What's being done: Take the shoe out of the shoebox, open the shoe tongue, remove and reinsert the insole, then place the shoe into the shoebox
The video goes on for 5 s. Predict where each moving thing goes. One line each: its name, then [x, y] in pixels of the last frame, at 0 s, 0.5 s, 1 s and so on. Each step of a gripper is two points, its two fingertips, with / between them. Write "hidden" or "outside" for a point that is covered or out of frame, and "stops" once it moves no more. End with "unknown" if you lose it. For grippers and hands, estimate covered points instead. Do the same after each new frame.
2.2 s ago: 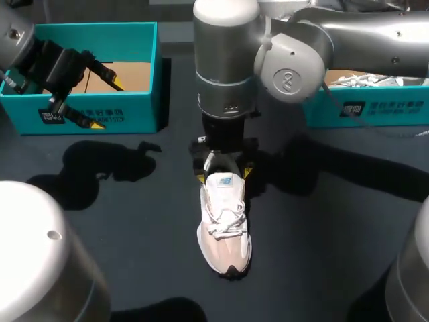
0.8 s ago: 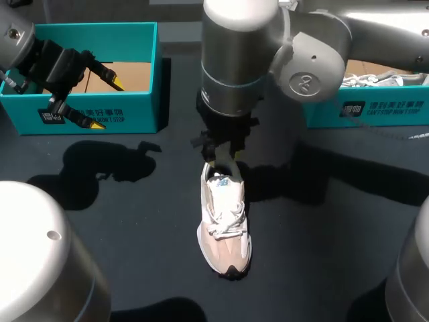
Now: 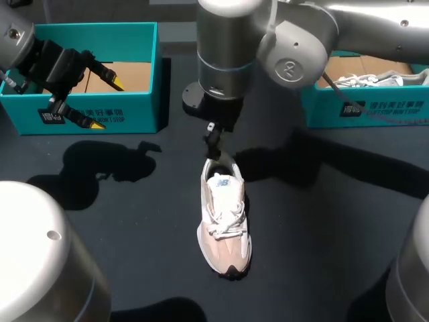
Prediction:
beige and white sneaker: [225, 215] [225, 215] [223, 215] [231, 188] [253, 138] [291, 107] [329, 76] [339, 68] [360, 52] [384, 34] [377, 26]
robot's right gripper: [215, 163]/[228, 136] [224, 172]/[220, 144] [225, 171]/[224, 163] [230, 140]/[229, 135] [247, 85]/[246, 79] [278, 64]/[276, 59] [328, 32]/[328, 28] [333, 32]/[332, 27] [380, 16]/[380, 11] [402, 2]/outside [416, 6]/[420, 3]

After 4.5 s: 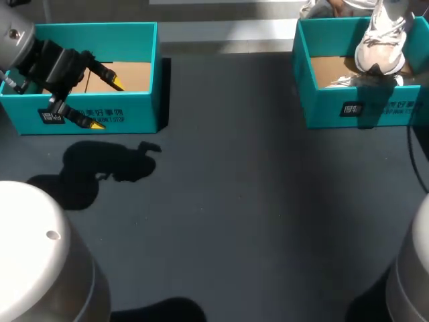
beige and white sneaker: [384, 34] [377, 26] [369, 18] [362, 11] [369, 21] [372, 30] [369, 39] [367, 46] [365, 52] [364, 58] [364, 58]
robot's right gripper: [402, 2]/outside [416, 6]/[420, 3] [418, 8]/[424, 6] [416, 4]/[422, 2] [423, 19]/[428, 17] [426, 27]/outside [419, 37]/[425, 35] [413, 48]/[418, 47] [409, 58]/[414, 57] [400, 57]/[418, 53] [393, 43]/[425, 39]

